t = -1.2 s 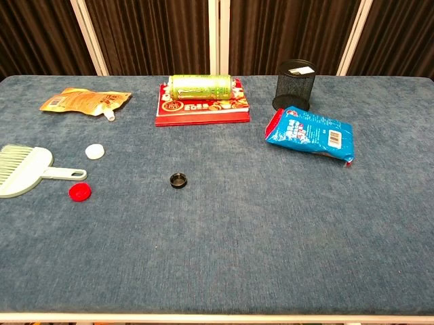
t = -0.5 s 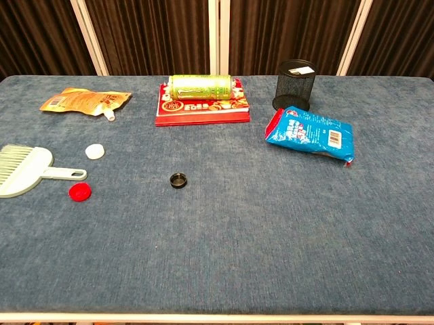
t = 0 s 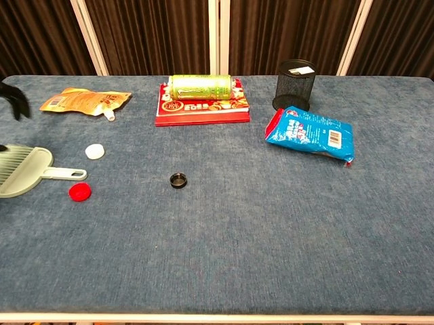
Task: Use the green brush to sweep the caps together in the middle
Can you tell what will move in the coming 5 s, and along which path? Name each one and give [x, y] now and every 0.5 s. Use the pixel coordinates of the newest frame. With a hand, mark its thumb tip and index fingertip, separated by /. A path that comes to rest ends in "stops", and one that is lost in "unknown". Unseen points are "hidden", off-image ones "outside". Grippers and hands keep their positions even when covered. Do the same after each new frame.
green brush: [27, 171] [27, 171] [27, 171] [27, 171] [27, 171] [27, 171] [25, 165] [49, 132] [84, 123] [115, 133] [144, 132]
white bottle cap: [95, 152] [95, 152] [95, 152] [95, 152] [95, 152] [95, 152] [95, 152] [95, 152] [95, 152] [112, 157] [142, 168]
left robot hand: [6, 148]/[18, 119] [36, 178]/[46, 152] [44, 184]/[46, 163] [51, 182]/[53, 165] [55, 181]/[55, 166] [56, 181]/[54, 167] [58, 166]/[54, 152] [74, 118]/[72, 104] [105, 107]/[104, 94] [135, 115]/[136, 103] [162, 113]/[164, 99]

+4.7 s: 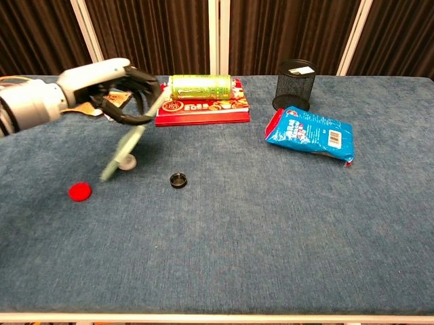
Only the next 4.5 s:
green brush: [132, 137] [154, 128] [114, 117] [57, 143] [98, 163] [156, 156] [159, 138] [81, 150] [65, 157] [68, 160]
white bottle cap: [126, 162] [157, 173] [169, 177] [169, 177] [170, 177] [177, 175] [188, 170] stops
red bottle cap: [80, 192] [80, 192] [80, 192] [81, 191] [87, 191] hidden [178, 179] stops
black bottle cap: [178, 180] [183, 182] [184, 183] [184, 183] [185, 183] [190, 182] [194, 182] stops
left robot hand: [151, 118]/[153, 106] [171, 108]/[173, 93] [128, 94]/[127, 77] [74, 116]/[68, 103] [118, 134]/[110, 121] [180, 132]/[173, 118] [179, 111]/[173, 96] [103, 136]/[104, 125] outside outside

